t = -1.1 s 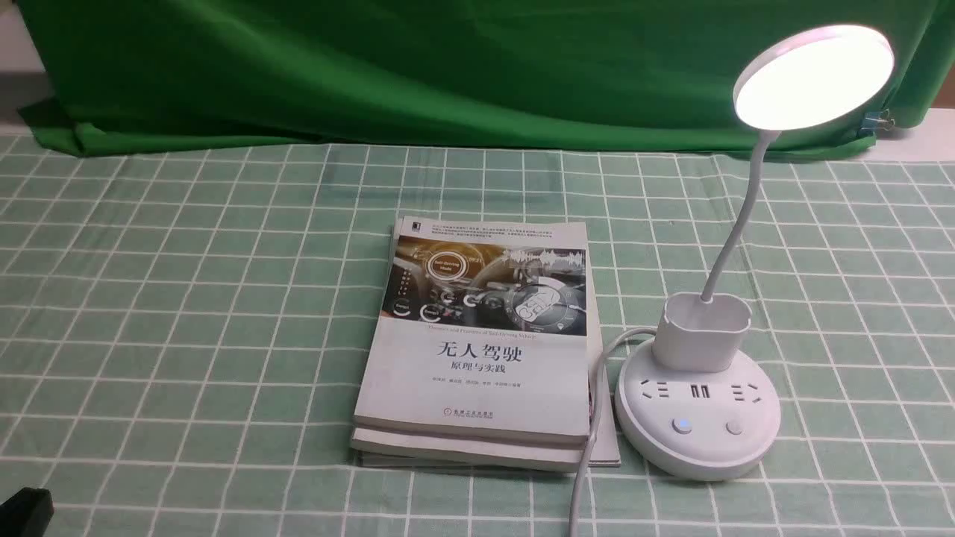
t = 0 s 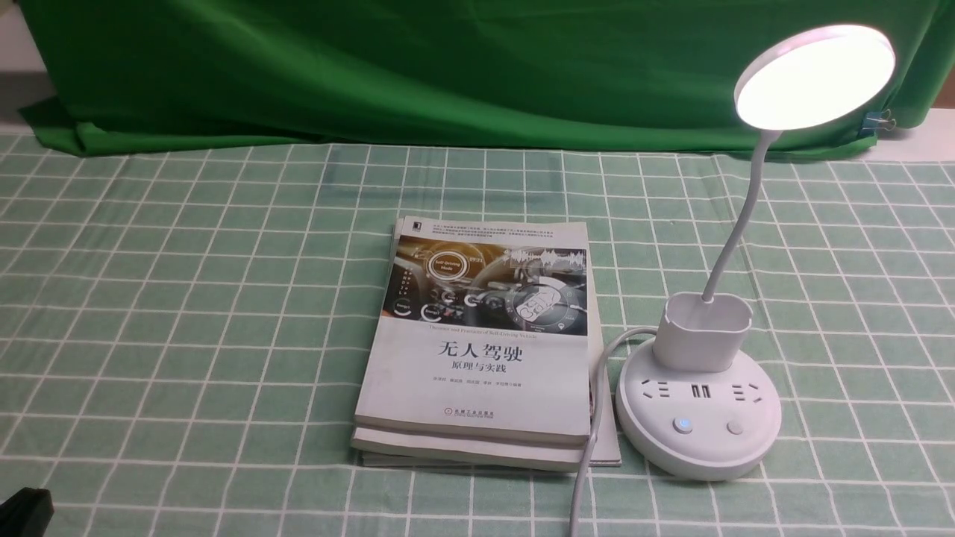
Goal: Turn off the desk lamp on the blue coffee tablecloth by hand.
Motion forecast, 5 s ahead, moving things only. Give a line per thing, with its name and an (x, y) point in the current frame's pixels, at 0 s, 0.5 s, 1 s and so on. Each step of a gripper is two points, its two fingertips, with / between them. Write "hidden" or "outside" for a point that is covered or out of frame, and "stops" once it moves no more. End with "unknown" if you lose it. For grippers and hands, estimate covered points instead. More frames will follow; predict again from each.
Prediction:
robot's right gripper: outside outside (880, 450)/(886, 449) (736, 425)/(740, 424) (732, 418)/(737, 417) (729, 408)/(733, 407) (724, 414)/(728, 413) (734, 385)/(739, 384) (796, 379)/(801, 378) (880, 394)/(890, 393) outside

